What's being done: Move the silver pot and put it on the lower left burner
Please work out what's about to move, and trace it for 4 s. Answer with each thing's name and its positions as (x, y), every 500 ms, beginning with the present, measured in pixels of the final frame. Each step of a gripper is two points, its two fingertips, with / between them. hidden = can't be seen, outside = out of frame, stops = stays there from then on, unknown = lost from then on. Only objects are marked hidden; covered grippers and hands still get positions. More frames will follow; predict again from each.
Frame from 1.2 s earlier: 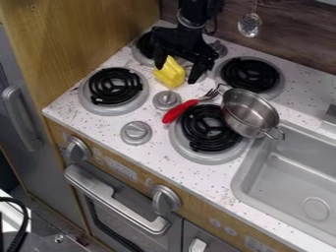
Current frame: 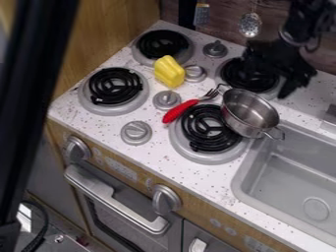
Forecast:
silver pot: (250, 113) (250, 113) (250, 113) (235, 100) (211, 79) (146, 74) (126, 73) (118, 74) (110, 82)
black robot gripper: (246, 79)/(281, 98) (254, 98)/(281, 112) (261, 117)/(281, 126) (253, 112)/(265, 119) (234, 90)/(239, 98) (170, 83)/(177, 89) (148, 80)/(154, 86) (136, 80)/(143, 87) (125, 88)/(138, 96)

